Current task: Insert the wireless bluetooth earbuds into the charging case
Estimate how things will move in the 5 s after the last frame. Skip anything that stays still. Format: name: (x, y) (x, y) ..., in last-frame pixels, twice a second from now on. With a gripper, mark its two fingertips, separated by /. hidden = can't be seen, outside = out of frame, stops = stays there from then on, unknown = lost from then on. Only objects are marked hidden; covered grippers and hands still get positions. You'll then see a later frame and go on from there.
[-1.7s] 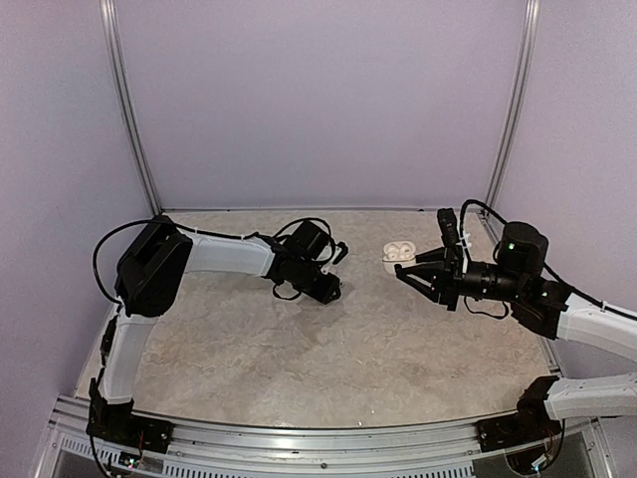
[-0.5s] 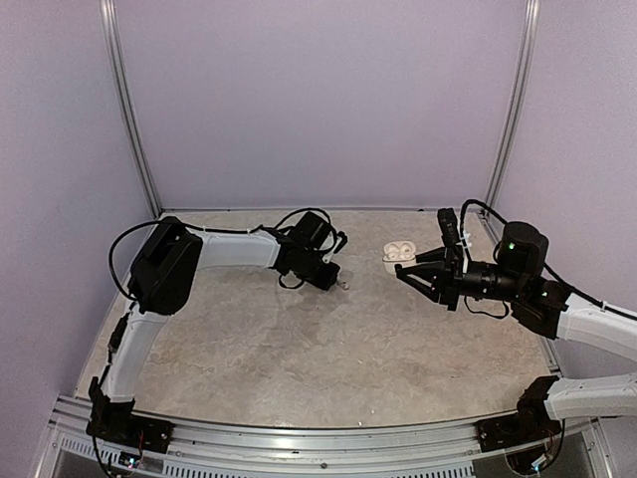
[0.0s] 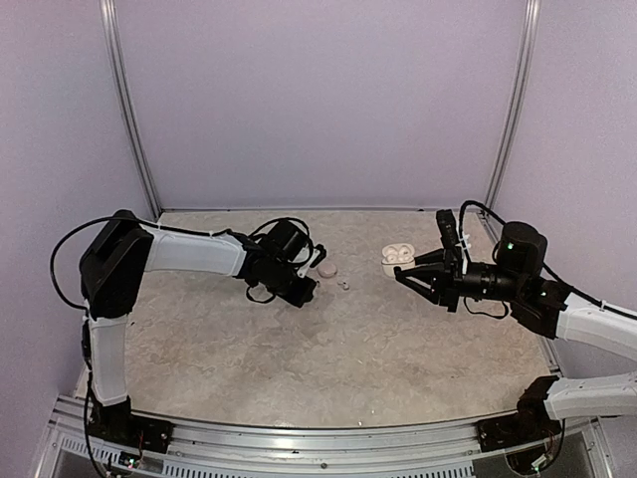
white charging case: (398, 259) (396, 262) (395, 265) (395, 266) (395, 266) (395, 266) (394, 266) (394, 264) (381, 272) (368, 280) (360, 287)
white earbud: hidden (275, 348) hidden (262, 377) (262, 377) (262, 377) (264, 377) hidden hidden (337, 240) (349, 248)
robot's left gripper: (308, 298)/(310, 299) (269, 343)/(270, 344) (260, 372)/(265, 376) (261, 361)/(273, 369) (258, 366)/(270, 375) (262, 369)/(269, 375) (269, 362)/(274, 367) (286, 283)/(292, 287) (307, 230)/(313, 237) (345, 241)/(352, 249) (358, 248)/(365, 257)
robot's right gripper: (398, 274)/(400, 267) (398, 277)/(399, 269) (396, 280)/(398, 273) (396, 280)/(398, 273) (396, 280)/(397, 273) (396, 281)/(397, 273) (395, 282)/(397, 275) (395, 281)/(396, 272) (377, 298)/(377, 286) (370, 299)/(371, 285) (358, 310)/(358, 297)

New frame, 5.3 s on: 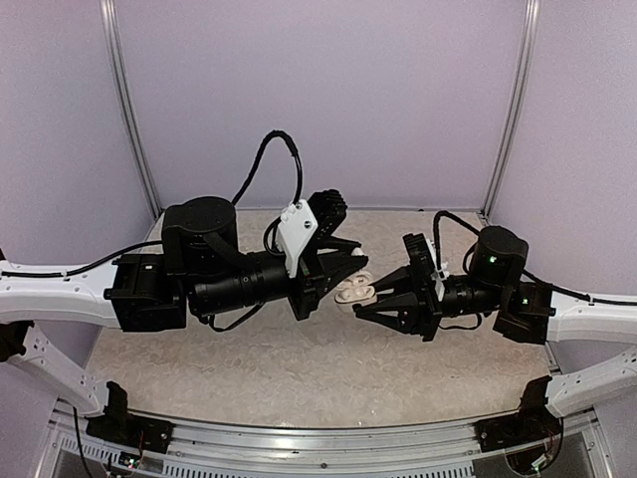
white charging case: (354, 292) (350, 302) (345, 310) (344, 312) (344, 312) (344, 312) (344, 315) stops
white earbud: (357, 253) (359, 262) (359, 275) (356, 283) (355, 287) (357, 288) (359, 288) stops
robot's left gripper: (359, 250)/(365, 260) (364, 263)/(368, 274) (362, 275)/(365, 287) (359, 278)/(362, 290) (358, 282)/(361, 295) (359, 283)/(362, 297) (362, 285)/(365, 298) (360, 286)/(363, 299) (363, 293)/(365, 306) stops
robot's right gripper: (357, 312)/(355, 299) (354, 323)/(350, 310) (350, 327)/(345, 315) (351, 327)/(344, 315) (351, 329)/(344, 318) (351, 328)/(344, 317) (351, 333)/(344, 321) stops

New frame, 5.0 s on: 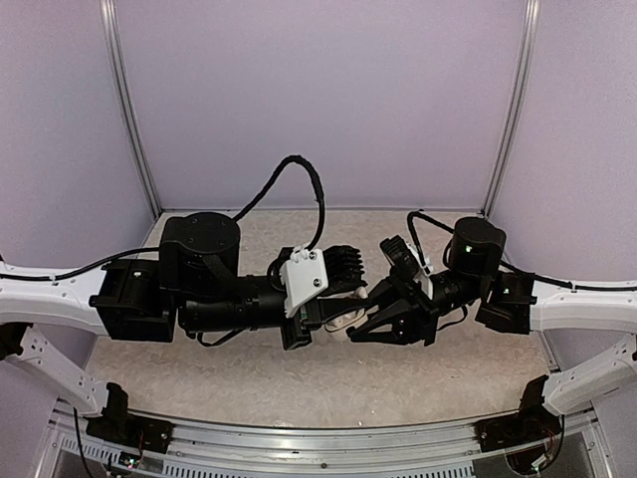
white charging case: (344, 318) (344, 316) (342, 300) (347, 294) (347, 291) (344, 286) (341, 272) (347, 266) hidden (353, 264) (352, 262)
white earbud: (361, 293) (360, 293) (359, 284) (362, 279) (363, 282) (359, 277) (356, 265) hidden hidden hidden (359, 260)
robot's left gripper: (364, 289)/(367, 302) (363, 289)/(366, 302) (362, 281)/(366, 292) (364, 276)/(369, 288) (359, 278)/(368, 302) (349, 270)/(365, 313) (313, 224)/(358, 274) (318, 234)/(367, 258) (322, 234)/(371, 254) (320, 239)/(367, 257) (309, 242)/(356, 261)
robot's right gripper: (352, 336)/(345, 324) (352, 333)/(345, 322) (348, 319)/(344, 308) (351, 312)/(348, 300) (351, 310)/(348, 298) (346, 306)/(344, 294) (344, 291)/(346, 281) (347, 280)/(350, 271) stops

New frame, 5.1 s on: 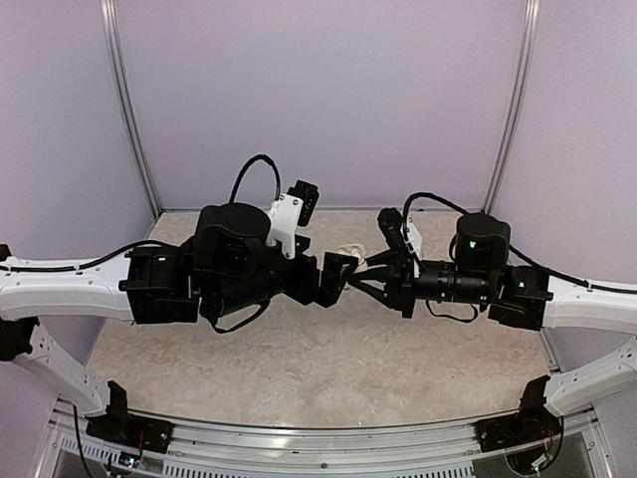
white charging case: (351, 262) (350, 262) (350, 262) (353, 277) (353, 289) (353, 295) (351, 296) (357, 268) (372, 262) (380, 283) (386, 290)
white earbud: (359, 260) (357, 261) (356, 260) (361, 276) (363, 289) hidden hidden hidden hidden hidden hidden
robot's left gripper: (308, 243)/(355, 262) (301, 242)/(348, 260) (289, 239)/(334, 261) (287, 240)/(318, 279) (326, 276)/(342, 336) (339, 286)/(352, 349) (336, 281)/(350, 348) (288, 236)/(325, 286) (266, 224)/(310, 257) (254, 226)/(299, 250) (249, 226)/(293, 244)
robot's right gripper: (349, 279)/(353, 270) (349, 280)/(352, 271) (349, 280)/(352, 270) (358, 295)/(357, 282) (359, 312)/(355, 298) (357, 316)/(353, 302) (354, 312)/(351, 299) (353, 281)/(353, 273) (375, 258)/(379, 256) (383, 289)/(388, 289) (386, 294)/(392, 294)

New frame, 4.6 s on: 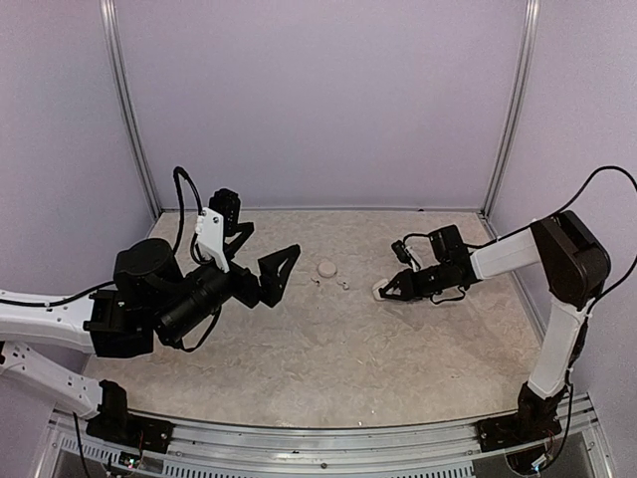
round pink charging case: (327, 269) (327, 269) (327, 269) (327, 269) (327, 269) (327, 269) hidden hidden hidden hidden (310, 288)
robot's left gripper: (252, 226)/(297, 248) (248, 226)/(292, 245) (240, 224)/(284, 240) (229, 221)/(272, 229) (227, 223)/(270, 231) (236, 228)/(278, 239) (234, 228)/(275, 235) (222, 229)/(260, 230) (222, 236)/(249, 234) (266, 266)/(284, 269) (285, 270)/(298, 273)
robot's right gripper: (383, 293)/(388, 294) (388, 294)/(396, 295) (397, 273)/(422, 269) (390, 196)/(414, 185) (337, 247)/(354, 235) (326, 274)/(340, 260) (322, 275)/(332, 263) (331, 281)/(340, 269) (317, 276)/(326, 256) (303, 300)/(312, 273) (303, 299)/(313, 272)

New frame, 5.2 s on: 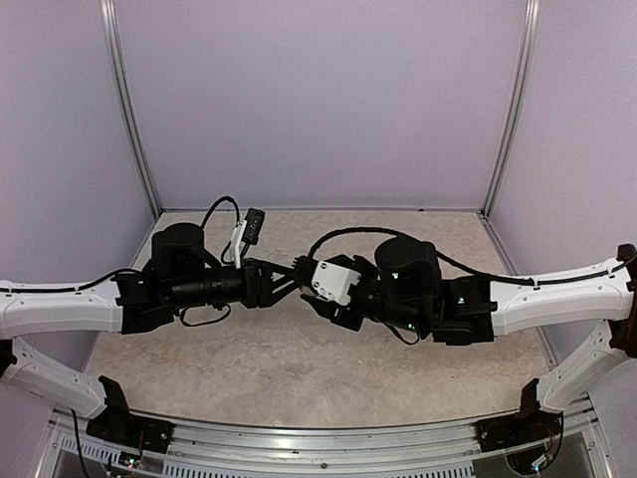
round pink charging case: (310, 288) hidden (304, 280) (299, 278) (309, 302) (317, 310) (319, 311) (320, 309) (322, 305) (355, 284) (387, 274)
robot's left gripper: (293, 274)/(305, 277) (308, 283)/(313, 284) (296, 272)/(300, 275) (293, 272)/(296, 278) (307, 301)/(308, 311) (313, 303)/(314, 314) (317, 306)/(319, 317) (312, 287)/(317, 310) (303, 268)/(310, 287) (293, 241)/(306, 256) (322, 243)/(336, 254)
robot's right gripper: (303, 296)/(314, 268) (303, 299)/(314, 272) (304, 316)/(327, 261) (318, 336)/(333, 280) (332, 318)/(335, 286) (325, 330)/(322, 311) (322, 326)/(320, 316) (322, 325)/(321, 316) (325, 324)/(324, 314) (356, 306)/(356, 298) (391, 286)/(392, 279)

